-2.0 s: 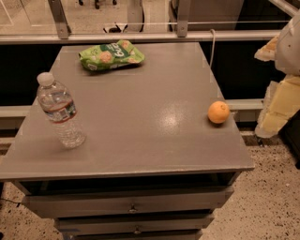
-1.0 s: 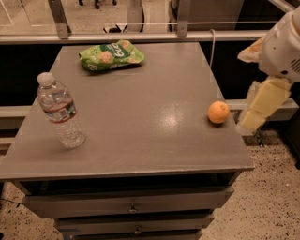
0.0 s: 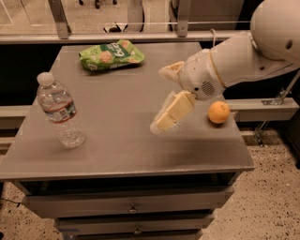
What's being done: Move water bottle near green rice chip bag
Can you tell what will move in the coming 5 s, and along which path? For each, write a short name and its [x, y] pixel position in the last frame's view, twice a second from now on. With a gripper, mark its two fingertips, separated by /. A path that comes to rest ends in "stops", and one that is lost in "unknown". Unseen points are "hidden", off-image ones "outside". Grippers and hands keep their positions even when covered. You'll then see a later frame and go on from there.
clear plastic water bottle: [61, 112] [61, 112] [61, 112] [61, 112] [61, 112] [61, 112] [61, 112] [62, 111] [67, 108] [91, 82] [112, 57]
white gripper with yellow fingers: [154, 129]/[160, 72] [128, 131]/[136, 71] [125, 131]/[133, 70] [115, 130]/[123, 68] [90, 128]/[97, 67] [73, 133]/[82, 76] [55, 138]/[66, 86] [52, 127]/[64, 96] [57, 120]/[69, 94] [83, 96]/[95, 69] [104, 72]/[117, 44]

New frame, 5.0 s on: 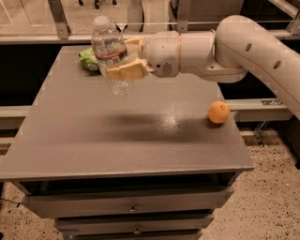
clear plastic water bottle: [112, 57] [119, 48] [125, 38] [131, 30] [135, 23] [142, 30] [146, 39] [144, 43] [145, 45] [146, 44] [148, 44]
white gripper with yellow fingers: [104, 72]/[117, 44] [110, 61]/[123, 35] [116, 51]/[129, 26] [122, 41]/[134, 19] [125, 34]/[138, 14] [132, 39]/[145, 22] [135, 47]/[149, 33] [134, 49]/[147, 36] [134, 50]/[148, 38] [135, 50]/[149, 39] [136, 49]/[150, 39]

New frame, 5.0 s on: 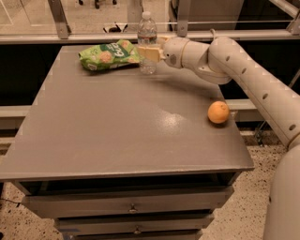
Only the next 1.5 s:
white gripper with yellow fingers: [136, 49]/[150, 39] [131, 60]/[158, 39] [139, 63]/[170, 36] [146, 63]/[177, 33]

